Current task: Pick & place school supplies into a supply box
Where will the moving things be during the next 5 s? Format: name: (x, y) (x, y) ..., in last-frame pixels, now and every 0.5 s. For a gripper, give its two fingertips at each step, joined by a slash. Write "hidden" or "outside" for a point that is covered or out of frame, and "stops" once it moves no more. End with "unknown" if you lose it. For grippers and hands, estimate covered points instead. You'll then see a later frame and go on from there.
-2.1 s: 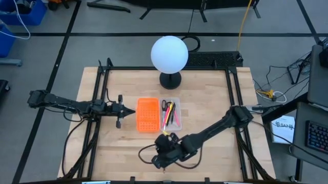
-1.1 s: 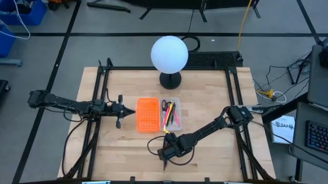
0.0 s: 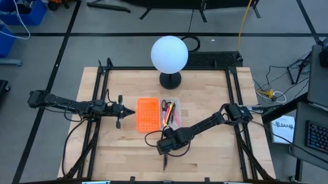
black pen: (166, 157) (168, 156) (169, 154) (171, 153) (170, 154) (170, 155) (169, 156) (173, 146) hidden hidden hidden
robot's right gripper: (170, 147)/(175, 145) (179, 148)/(183, 146) (177, 149)/(181, 146) (176, 162)/(182, 159) (182, 162)/(188, 159) (182, 159)/(186, 156) (185, 156)/(185, 156) (175, 151)/(176, 150) (166, 125)/(166, 125) (167, 119)/(168, 119) (168, 118)/(170, 118)

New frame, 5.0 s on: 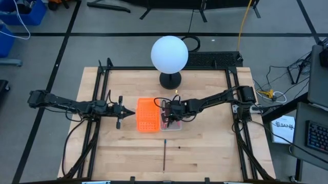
robot's right gripper: (168, 118)/(170, 118) (167, 118)/(169, 117) (165, 138)/(166, 136) (164, 144)/(164, 143) (163, 145)/(164, 142) (163, 147)/(164, 141) (168, 138)/(168, 136) (173, 138)/(173, 138) (178, 136)/(178, 136) (185, 135)/(185, 135) (199, 127)/(199, 127)

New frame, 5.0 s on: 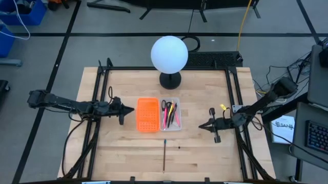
brown pencil with blue cap: (165, 156) (165, 156) (165, 156) (165, 156) (165, 156) (165, 156) (165, 156) (163, 155) (158, 153) (158, 155) (169, 128)
robot's left gripper: (135, 110)/(135, 110) (141, 115)/(141, 116) (154, 126)/(154, 126) (160, 137)/(160, 137) (163, 144)/(163, 144) (163, 142)/(168, 144) (161, 139)/(167, 142) (162, 139)/(168, 142) (165, 140)/(165, 141) (167, 143)/(168, 144) (174, 117)/(175, 117)
robot's right gripper: (198, 127)/(198, 127) (201, 130)/(201, 130) (202, 126)/(202, 126) (204, 125)/(204, 125) (207, 130)/(207, 130) stops

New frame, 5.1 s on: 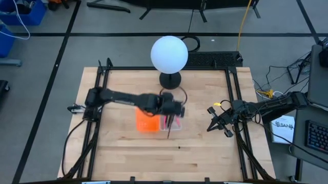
brown pencil with blue cap: (171, 122) (170, 114) stops
robot's left gripper: (174, 110)/(175, 110) (172, 100)/(173, 100) (169, 100)/(170, 100) (168, 102)/(170, 102) (170, 99)/(173, 102) (157, 113)/(157, 114) (141, 116)/(141, 117) (132, 106)/(132, 106) (131, 107)/(131, 107) (128, 108)/(128, 108) (128, 108)/(128, 108)
robot's right gripper: (207, 131)/(207, 131) (207, 131)/(207, 131) (207, 131)/(207, 131) (207, 131)/(207, 131) (207, 131)/(207, 131) (207, 128)/(207, 128) (203, 118)/(203, 118) (202, 109)/(202, 109) (200, 105)/(200, 105) (203, 105)/(203, 105) (205, 106)/(205, 106)

